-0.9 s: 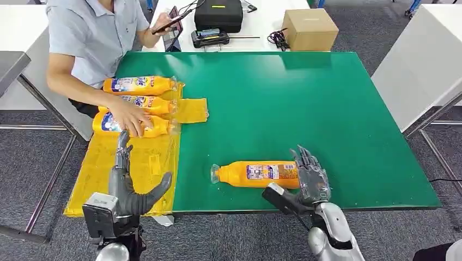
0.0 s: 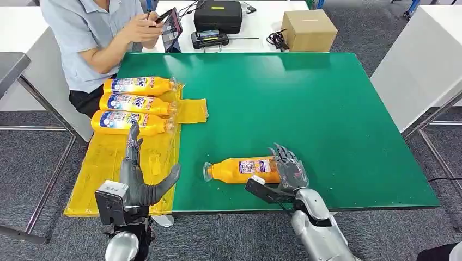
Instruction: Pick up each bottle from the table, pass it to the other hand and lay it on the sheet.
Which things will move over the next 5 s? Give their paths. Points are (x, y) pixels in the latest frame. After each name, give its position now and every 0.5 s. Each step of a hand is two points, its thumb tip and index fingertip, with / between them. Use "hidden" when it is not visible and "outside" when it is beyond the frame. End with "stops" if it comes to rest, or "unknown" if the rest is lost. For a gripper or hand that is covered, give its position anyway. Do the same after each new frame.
orange detergent bottle: (249, 170) (247, 169) (246, 168) (246, 165) (248, 157) (233, 155) (212, 156) (200, 160) (195, 165) (196, 163) (184, 154)
left robot hand: (178, 166)/(135, 123) (180, 166)/(138, 123) (180, 166)/(138, 124) (182, 166)/(140, 124) (187, 167)/(149, 123) (189, 170)/(160, 135) (195, 174)/(176, 151) (200, 173)/(181, 156) (202, 170)/(181, 156) (206, 172)/(182, 149) (195, 169)/(183, 133)
right robot hand: (261, 182)/(271, 148) (258, 183)/(264, 147) (258, 181)/(264, 145) (258, 178)/(265, 144) (262, 170)/(270, 146) (249, 177)/(255, 148) (228, 184)/(233, 151) (217, 190)/(222, 156) (211, 196)/(216, 161) (208, 196)/(213, 156) (216, 186)/(218, 157)
human hand on the left: (148, 14)/(162, 25) (160, 17)/(169, 22) (163, 20)/(173, 24) (165, 23)/(177, 25) (167, 24)/(180, 27) (165, 22)/(177, 25) (163, 20)/(177, 23) stops
human hand on the right: (156, 14)/(165, 26) (160, 14)/(169, 26) (163, 15)/(172, 27) (166, 17)/(175, 28) (169, 19)/(178, 30) (166, 17)/(176, 29) (166, 16)/(176, 27) (167, 16)/(177, 26) (168, 15)/(178, 24) (165, 12)/(178, 20) (162, 11)/(175, 22)

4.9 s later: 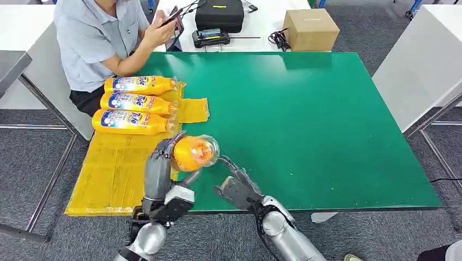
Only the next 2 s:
orange detergent bottle: (191, 154) (159, 155) (145, 155) (144, 152) (144, 150)
left robot hand: (200, 170)/(184, 132) (177, 165)/(177, 139) (164, 165)/(170, 138) (161, 163)/(168, 137) (171, 165)/(180, 141)
right robot hand: (215, 188)/(219, 158) (218, 180)/(215, 155) (217, 178)/(213, 154) (217, 178)/(214, 155) (220, 187)/(223, 154)

